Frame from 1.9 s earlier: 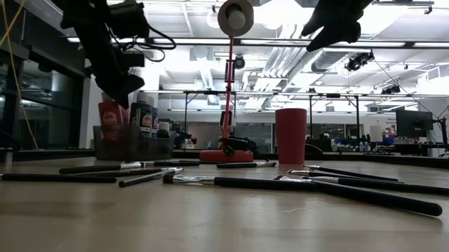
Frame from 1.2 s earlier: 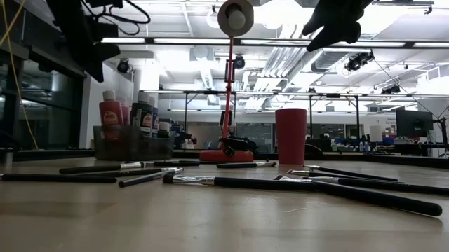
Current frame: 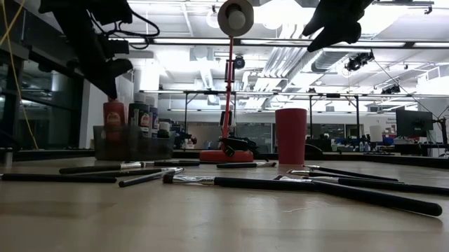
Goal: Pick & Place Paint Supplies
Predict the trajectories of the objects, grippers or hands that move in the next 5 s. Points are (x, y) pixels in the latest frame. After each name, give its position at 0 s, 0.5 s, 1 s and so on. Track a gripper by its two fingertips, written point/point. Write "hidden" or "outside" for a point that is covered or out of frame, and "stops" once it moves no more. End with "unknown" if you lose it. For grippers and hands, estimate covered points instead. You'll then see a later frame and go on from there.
robot's left gripper: (114, 98)/(114, 98) (123, 90)/(123, 90) (138, 67)/(138, 67) (148, 54)/(148, 54) (144, 59)/(144, 59) stops
robot's right gripper: (304, 36)/(309, 51) (304, 37)/(309, 51) (312, 50)/(328, 67) (306, 108)/(333, 116) (304, 151)/(334, 155) (302, 156)/(331, 159) (303, 156)/(331, 160) (305, 169)/(335, 171) (310, 173)/(336, 174) (318, 174)/(333, 175) (322, 175)/(329, 175)

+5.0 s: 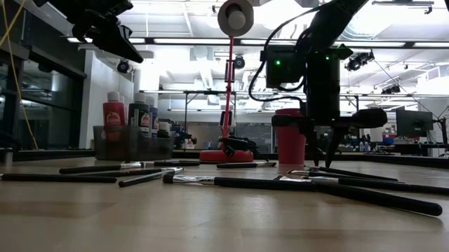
thin black brush: (351, 174) (342, 168) (317, 150) (312, 125) (299, 76) (289, 99) hidden hidden hidden hidden hidden
thin black brush: (351, 174) (377, 176) (419, 176) (443, 174) hidden hidden hidden hidden hidden hidden hidden
robot's right gripper: (322, 175)/(329, 175) (323, 174)/(324, 174) (316, 152)/(316, 152) (303, 115)/(303, 115) (296, 56)/(296, 56) (283, 76)/(283, 76) (286, 90)/(289, 91) (309, 84)/(319, 89) (435, 89)/(446, 87) outside outside

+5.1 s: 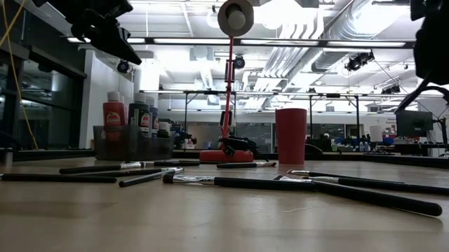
thin black brush: hidden hidden hidden hidden (430, 174) (413, 174) (397, 174) (387, 174) (387, 174) (379, 169) (361, 157)
robot's right gripper: outside outside outside outside (426, 141)/(436, 140) (370, 161)/(393, 161) (366, 176)/(388, 176) (369, 176)/(378, 176) (370, 177)/(378, 176) (372, 177)/(378, 177) (371, 172)/(371, 172)

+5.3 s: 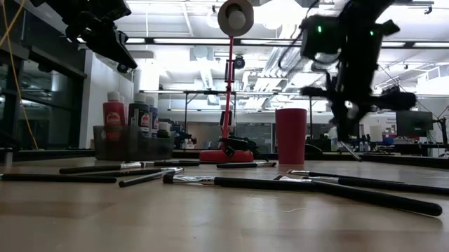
thin black brush: (349, 150) (305, 90) (284, 89) (293, 107) hidden hidden hidden hidden hidden hidden hidden
robot's left gripper: (136, 67)/(136, 67) (136, 67)/(136, 67) (136, 67)/(136, 67) (135, 67)/(135, 67) (135, 67)/(135, 67) (135, 67)/(135, 67) (128, 72)/(128, 72) (125, 56)/(125, 56) (103, 3)/(103, 3) (91, 15)/(91, 15) (89, 18)/(89, 18)
robot's right gripper: (341, 140)/(341, 140) (285, 44)/(285, 44) (279, 66)/(279, 66) (288, 85)/(288, 85) (287, 88)/(294, 90) (285, 75)/(293, 82) (260, 24)/(264, 33) (259, 11)/(260, 13) (274, 90)/(274, 90) (278, 133)/(290, 135) (285, 166)/(299, 164)

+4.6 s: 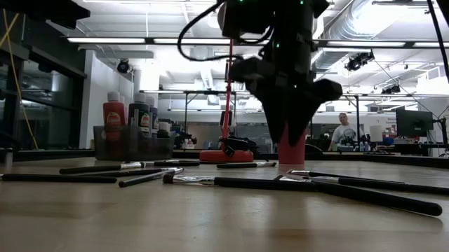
thin black brush: (345, 178) (345, 178) (345, 178) (334, 166) (296, 108) (292, 67) (291, 95) (288, 104) hidden hidden hidden
robot's right gripper: (279, 141)/(293, 143) (286, 167)/(300, 166) (290, 179)/(299, 178) (296, 176)/(296, 176) (291, 98)/(291, 98) (290, 42)/(290, 42) (290, 75)/(291, 75) (284, 85)/(287, 85) (278, 76)/(287, 79) (269, 50)/(277, 58) (280, 13)/(288, 27)

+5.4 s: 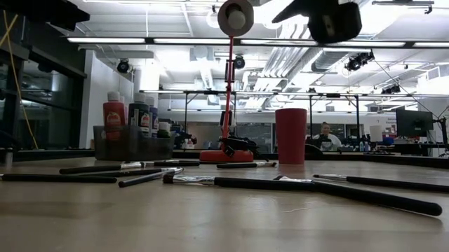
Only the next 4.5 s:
black brush with silver ferrule: (388, 183) (388, 183) (388, 183) (388, 183) (388, 183) (368, 165) (333, 135) (302, 91) (292, 60) (292, 92)
robot's right gripper: (265, 4)/(274, 22) (288, 65)/(298, 82) (315, 122)/(323, 126) (309, 161)/(318, 160) (316, 183)/(324, 179) (320, 185)/(321, 185) (316, 168)/(316, 168) (299, 94)/(299, 94) (293, 36)/(293, 36) (293, 68)/(293, 68)

